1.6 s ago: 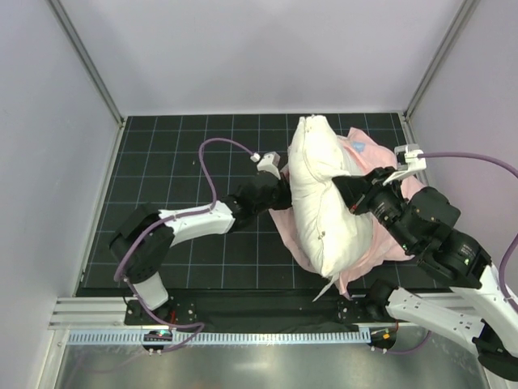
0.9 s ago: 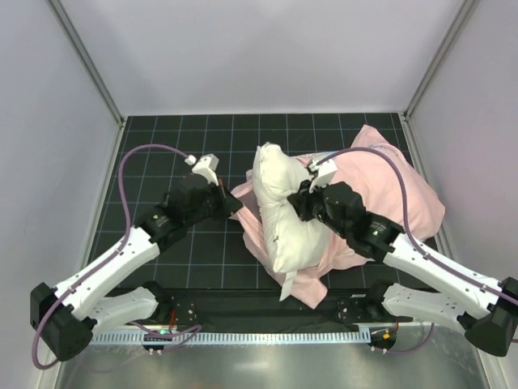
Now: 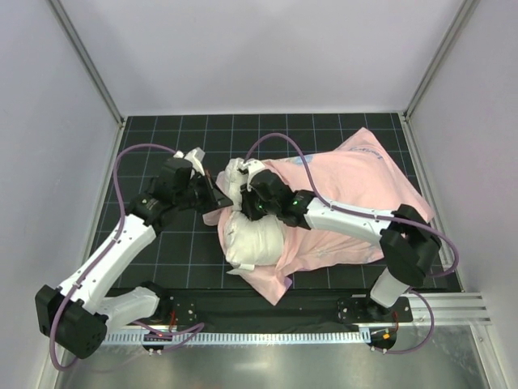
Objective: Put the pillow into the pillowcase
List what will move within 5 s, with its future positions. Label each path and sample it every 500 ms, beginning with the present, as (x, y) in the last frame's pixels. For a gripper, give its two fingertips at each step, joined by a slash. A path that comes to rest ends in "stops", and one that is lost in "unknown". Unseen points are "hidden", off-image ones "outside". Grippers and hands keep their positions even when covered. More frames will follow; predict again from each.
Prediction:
white pillow: (314, 214) (315, 213) (316, 213) (315, 211) (314, 211) (312, 212) (307, 228) (303, 232) (305, 233) stops
pink and purple printed pillowcase: (324, 213) (323, 213) (324, 212) (325, 212) (325, 212) (323, 212) (319, 225) (310, 229) (314, 230) (321, 230) (320, 230)
robot's left gripper: (232, 201)/(232, 201) (228, 192)/(228, 192) (232, 192)/(232, 192) (233, 191)/(233, 191) (232, 191)/(232, 191) (229, 194)/(229, 194) (223, 196)/(223, 196) (235, 193)/(235, 193) (230, 209)/(230, 209) (234, 213)/(234, 213) (229, 209)/(229, 209)
robot's right gripper: (243, 211)/(245, 210) (249, 210)/(251, 210) (253, 212)/(267, 206) (255, 200)/(277, 189) (246, 174)/(272, 164) (246, 173)/(252, 170) (250, 213)/(251, 212) (230, 220)/(231, 220) (242, 206)/(248, 204) (260, 206)/(270, 200) (238, 217)/(239, 217)

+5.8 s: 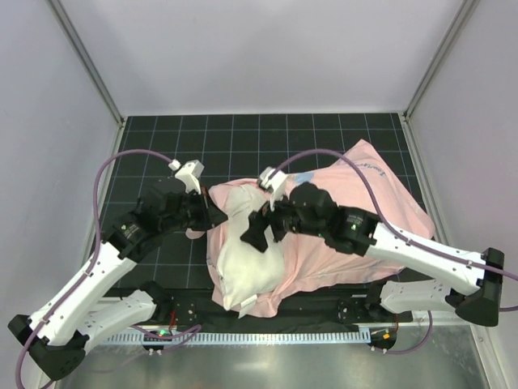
white pillow: (308, 235) (309, 233) (314, 222) (306, 194) (308, 186) stops
pink and purple printed pillowcase: (319, 230) (318, 229) (316, 225) (298, 200) (297, 193) (299, 190) (306, 190) stops
robot's left gripper: (227, 216)/(227, 216) (222, 216)/(222, 216) (220, 214)/(220, 214) (238, 215)/(238, 215) (235, 179)/(235, 179) (269, 159)/(269, 159) (200, 172)/(216, 166) (198, 204)/(214, 198) (209, 197)/(219, 192) (212, 202)/(212, 202) (232, 197)/(232, 197)
robot's right gripper: (241, 236)/(259, 215) (239, 287)/(250, 254) (254, 229)/(256, 228) (258, 223)/(259, 222) (254, 214)/(255, 213) (262, 206)/(264, 205) (246, 203)/(247, 202) (243, 197)/(245, 196) (242, 198)/(243, 198) (247, 195)/(249, 194) (239, 208)/(240, 207)

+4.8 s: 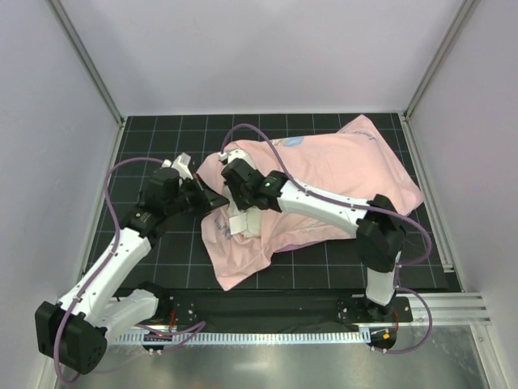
white pillow: (309, 187) (308, 187) (308, 186) (303, 189) (298, 192) (289, 191) (280, 185) (280, 185) hidden hidden hidden
pink and purple printed pillowcase: (304, 192) (303, 192) (301, 192) (297, 194) (292, 195) (284, 194) (274, 191) (274, 190) (274, 217) (274, 242) (271, 224)
robot's left gripper: (228, 200)/(228, 200) (231, 183)/(231, 183) (227, 195)/(227, 195) (218, 201)/(218, 201) (201, 193)/(201, 193) (182, 163)/(182, 163) (160, 186)/(177, 167) (193, 218)/(195, 216) (166, 181)/(166, 181) (161, 132)/(183, 113) (167, 149)/(187, 134)
robot's right gripper: (240, 200)/(241, 199) (240, 205)/(241, 205) (240, 203)/(261, 194) (246, 194)/(258, 188) (236, 225)/(238, 224) (261, 204)/(289, 199) (342, 211)/(369, 223) (349, 221)/(353, 224) (379, 193)/(380, 193) (352, 106)/(387, 118) (337, 144)/(358, 145)

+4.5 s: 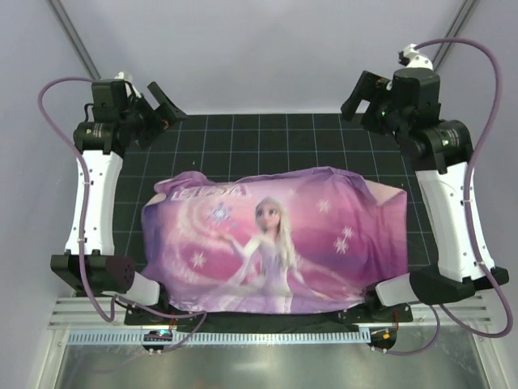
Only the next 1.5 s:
pink and purple printed pillowcase: (274, 245) (270, 222) stops
robot's left gripper: (163, 134)/(185, 115) (181, 152)/(200, 138) (208, 195)/(222, 178) (184, 185)/(204, 172)
robot's right gripper: (345, 107)/(379, 118) (324, 147)/(339, 148) (326, 181)/(330, 187) (351, 170)/(369, 178)

